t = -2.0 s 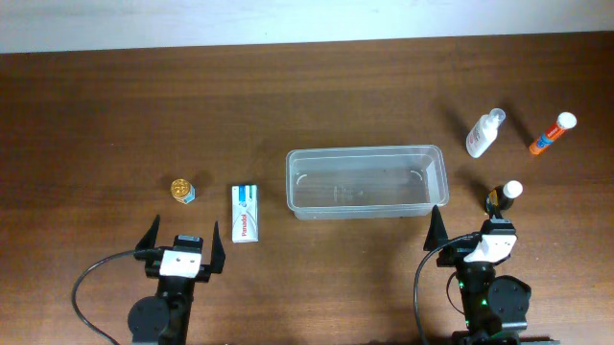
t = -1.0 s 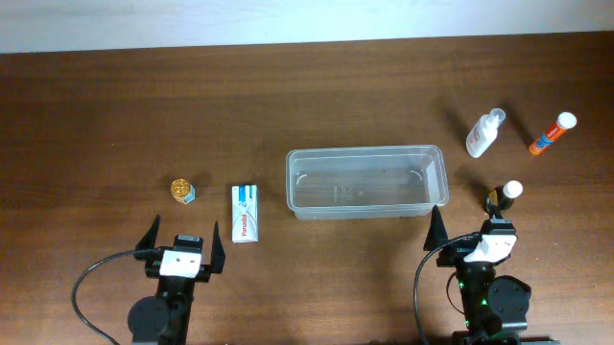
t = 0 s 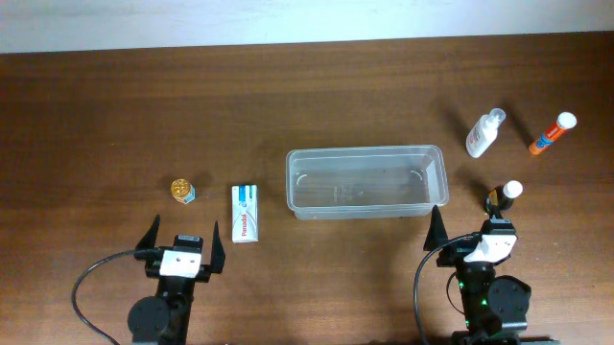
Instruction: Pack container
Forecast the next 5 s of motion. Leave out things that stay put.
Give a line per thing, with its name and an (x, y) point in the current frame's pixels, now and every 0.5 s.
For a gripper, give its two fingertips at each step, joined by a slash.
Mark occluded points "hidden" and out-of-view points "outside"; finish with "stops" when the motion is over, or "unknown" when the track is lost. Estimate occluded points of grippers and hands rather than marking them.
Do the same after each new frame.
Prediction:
robot's right gripper: (437, 207)/(486, 208) (437, 207)/(486, 208) (437, 207)/(486, 208) (430, 207)/(479, 204) (462, 178)/(525, 173) (525, 97)/(590, 107) (497, 97)/(546, 102) (475, 119)/(518, 124) (469, 127)/(508, 132) (470, 127)/(498, 128) (476, 127)/(492, 128)

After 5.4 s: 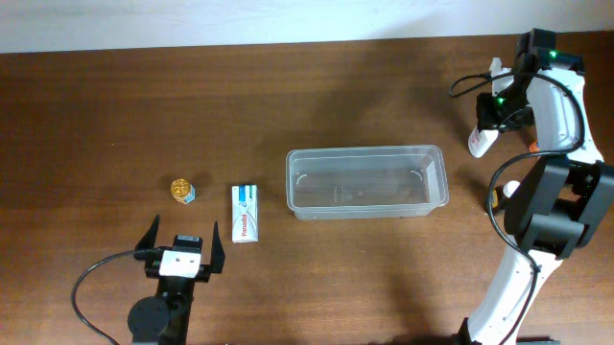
white spray bottle: (486, 133) (497, 124) (453, 138) (428, 159) (423, 172) (425, 173) (428, 172) stops
robot's right gripper: (479, 127)/(489, 128) (489, 115)/(499, 116) (442, 110)/(453, 109) (412, 157)/(422, 156) (418, 162)/(428, 162) (418, 165)/(428, 166) (416, 162)/(432, 163) (417, 141)/(448, 142) (531, 106)/(583, 118) (546, 114)/(589, 131) (544, 116)/(577, 130)

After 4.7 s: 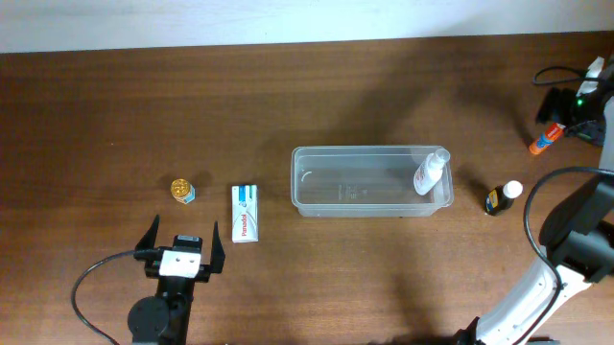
orange tube with white cap: (553, 134) (553, 134) (553, 134) (553, 135) (558, 116) (508, 98) (437, 136) (408, 168) (407, 171) (413, 166) (413, 165)
robot's right gripper: (538, 118)/(578, 135) (550, 116)/(573, 125) (547, 122)/(567, 130) (551, 128)/(559, 131) (558, 110)/(565, 114) (520, 72)/(530, 74) (423, 146)/(433, 145) (397, 159)/(407, 157) (402, 162)/(413, 160) (410, 157)/(423, 155) (405, 141)/(427, 139)

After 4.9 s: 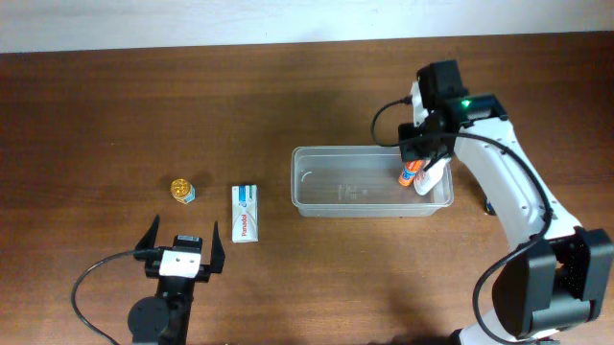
dark bottle with white cap: (503, 197) (503, 197) (503, 197) (503, 197) (503, 197) (503, 197) (502, 196) (502, 194) (497, 154) (412, 162) (377, 187)
robot's right gripper: (405, 150)/(425, 149) (451, 123)/(483, 125) (520, 178)/(561, 189) (498, 186)/(546, 195) (482, 187)/(523, 189) (479, 196)/(511, 197) (486, 196)/(503, 197) (494, 193)/(505, 194) (492, 150)/(503, 153) (399, 151)/(411, 148) (375, 153)/(387, 148)

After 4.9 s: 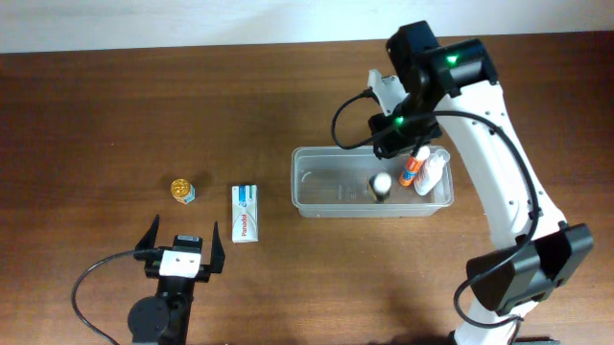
dark bottle with white cap: (380, 187) (364, 190) stops
robot's left gripper: (160, 217)/(213, 223) (160, 217)/(213, 223) (160, 217)/(213, 223) (160, 217)/(213, 223) (160, 217)/(213, 223) (160, 217)/(213, 223) (160, 217)/(213, 223) (142, 205)/(203, 208) (169, 140)/(223, 157) (206, 152)/(252, 159) (198, 194)/(245, 186)
robot's right gripper: (376, 153)/(389, 148) (373, 151)/(386, 147) (362, 151)/(374, 148) (403, 100)/(442, 103) (514, 113)/(561, 134) (535, 124)/(581, 148) stops

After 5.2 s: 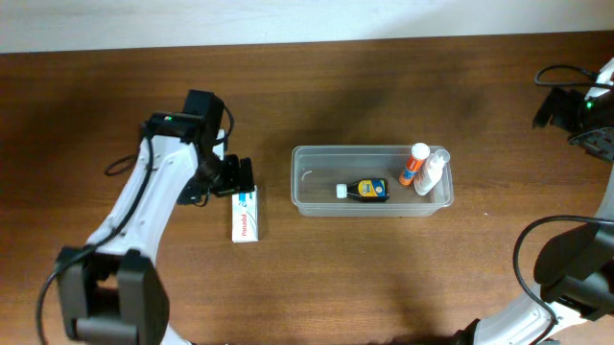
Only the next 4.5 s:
white Panadol box: (245, 214) (245, 214) (245, 214) (245, 214) (244, 210) (244, 190) (256, 134) (315, 144) (347, 166) (354, 173)
robot's left gripper: (203, 202)/(249, 193) (212, 215)/(256, 209) (226, 214)/(269, 212) (229, 218)/(265, 217) (235, 219)/(257, 218) (235, 204)/(257, 203) (227, 125)/(252, 125) (313, 146)/(335, 158) (336, 156)/(352, 175) (346, 161)/(357, 183)

